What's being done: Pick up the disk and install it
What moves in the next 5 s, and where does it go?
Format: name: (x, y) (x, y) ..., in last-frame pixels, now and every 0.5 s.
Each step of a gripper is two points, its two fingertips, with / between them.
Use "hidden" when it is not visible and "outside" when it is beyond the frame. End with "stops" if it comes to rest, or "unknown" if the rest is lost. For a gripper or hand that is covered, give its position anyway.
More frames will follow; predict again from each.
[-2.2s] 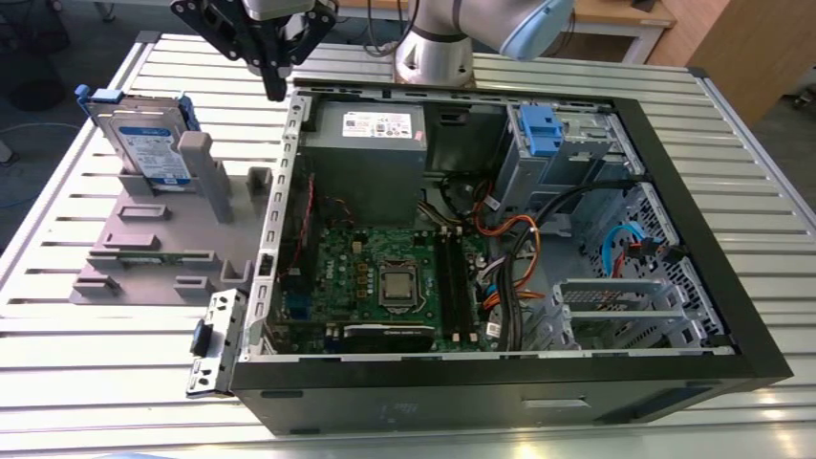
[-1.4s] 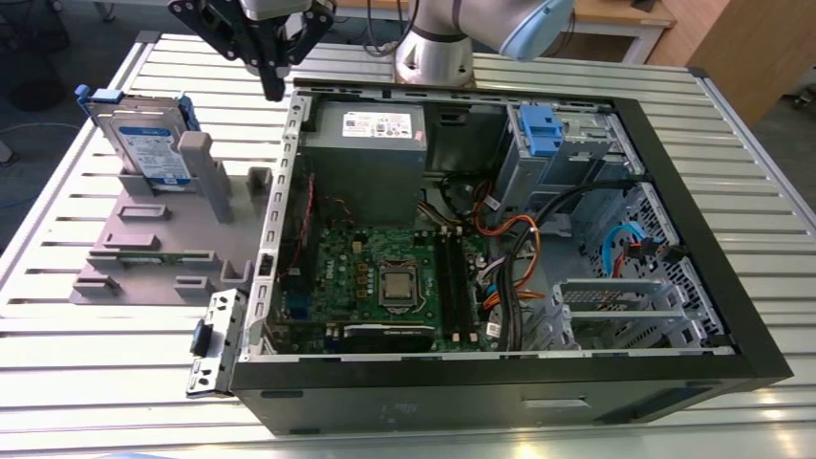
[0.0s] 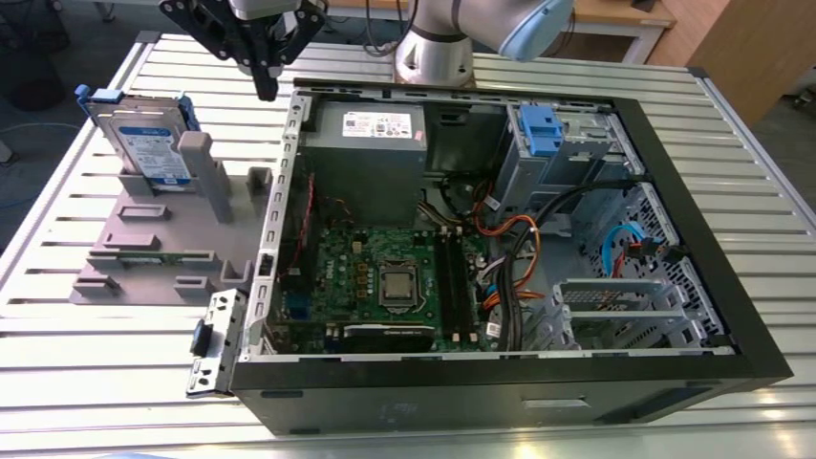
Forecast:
gripper: (274, 99)/(273, 99) (273, 99)/(272, 99) (272, 99)/(271, 99) (271, 99)/(270, 99) (247, 99)/(247, 99) (246, 99)/(245, 99) stops

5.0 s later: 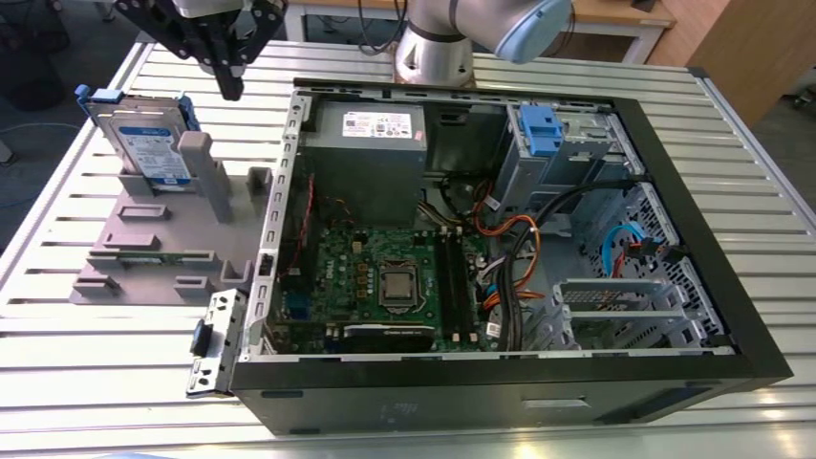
gripper: (240, 99)/(239, 99) (239, 99)/(238, 99) (237, 99)/(237, 99) (236, 99)/(236, 99) (234, 99)/(234, 99) (233, 99)/(232, 99) (231, 99)/(231, 99) (230, 99)/(229, 99) (229, 99)/(228, 99) (228, 99)/(227, 99) (221, 100)/(220, 99)

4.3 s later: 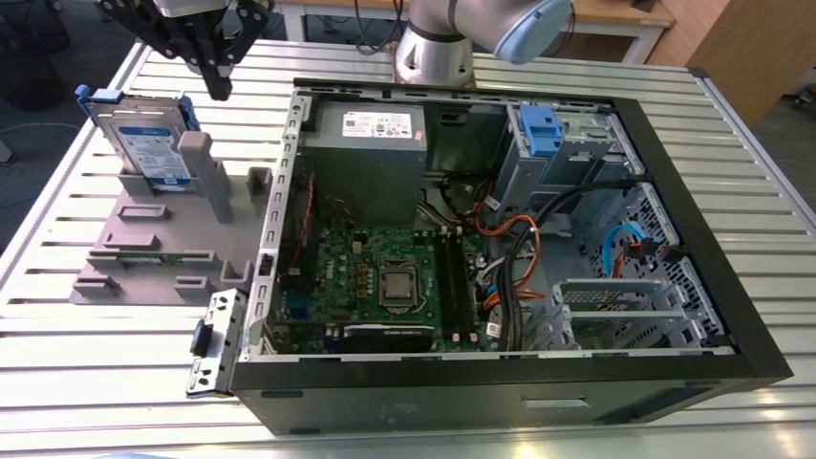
gripper: (228, 99)/(228, 99) (228, 99)/(227, 99) (212, 101)/(212, 101) (212, 101)/(211, 101) (211, 102)/(211, 102) (205, 103)/(204, 103) (196, 108)/(195, 108) (192, 110)/(192, 110) stops

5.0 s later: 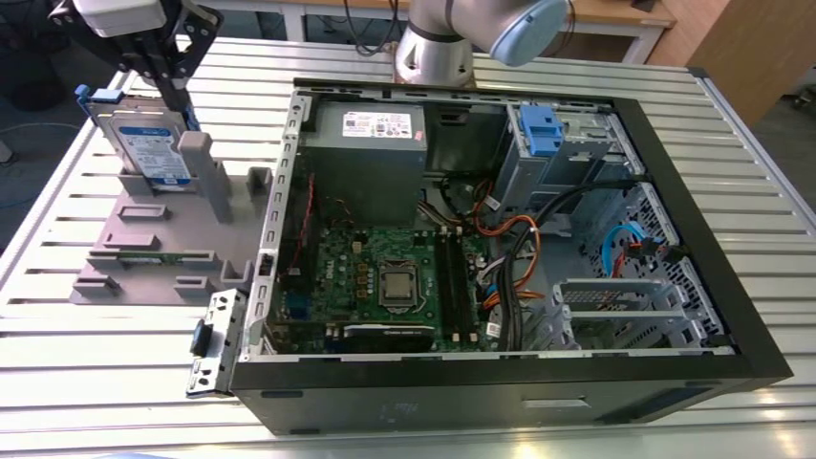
gripper: (187, 111)/(186, 111) (186, 111)/(185, 111) (172, 115)/(171, 115) (165, 117)/(164, 117) (164, 117)/(163, 117) (162, 117)/(161, 117) (159, 117)/(158, 117) (155, 117)/(154, 117) (151, 116)/(151, 116) stops

